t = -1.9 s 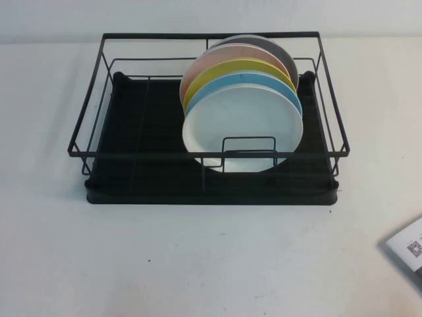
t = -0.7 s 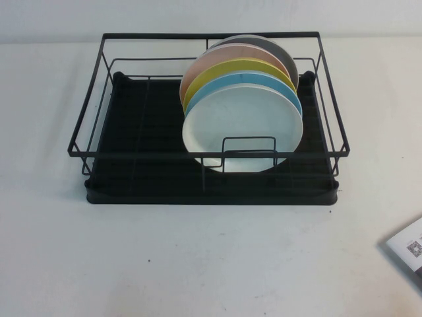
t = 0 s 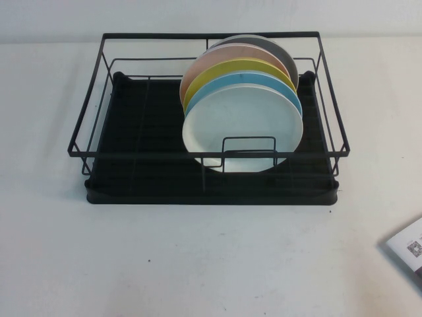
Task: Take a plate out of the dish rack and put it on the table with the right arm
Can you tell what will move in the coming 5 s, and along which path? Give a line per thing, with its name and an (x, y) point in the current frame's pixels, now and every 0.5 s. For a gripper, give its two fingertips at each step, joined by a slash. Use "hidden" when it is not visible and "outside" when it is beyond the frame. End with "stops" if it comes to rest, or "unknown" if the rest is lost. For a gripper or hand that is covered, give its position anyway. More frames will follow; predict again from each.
white plate: (243, 128) (243, 128) (243, 128) (243, 128) (243, 128) (243, 128) (243, 123) (244, 117) (249, 56) (293, 56) (299, 178)
robot's right gripper: outside outside (385, 102)/(385, 102) (296, 77)/(302, 71) (274, 97)/(280, 83) (271, 98)/(276, 84) (270, 106)/(275, 93) (274, 94)/(276, 89) (288, 22)/(291, 18) (349, 10)/(353, 7) (355, 177)/(359, 177)

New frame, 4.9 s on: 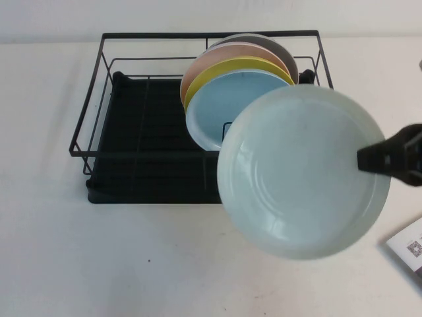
white plate: (304, 172) (269, 220) (252, 245) (252, 251) stops
robot's right gripper: (361, 160)/(366, 159) (310, 230)/(314, 232) (298, 244)/(302, 245) (297, 243)/(308, 247) (300, 213)/(314, 216) (348, 222)/(348, 222) (380, 255)/(380, 255) outside outside outside outside

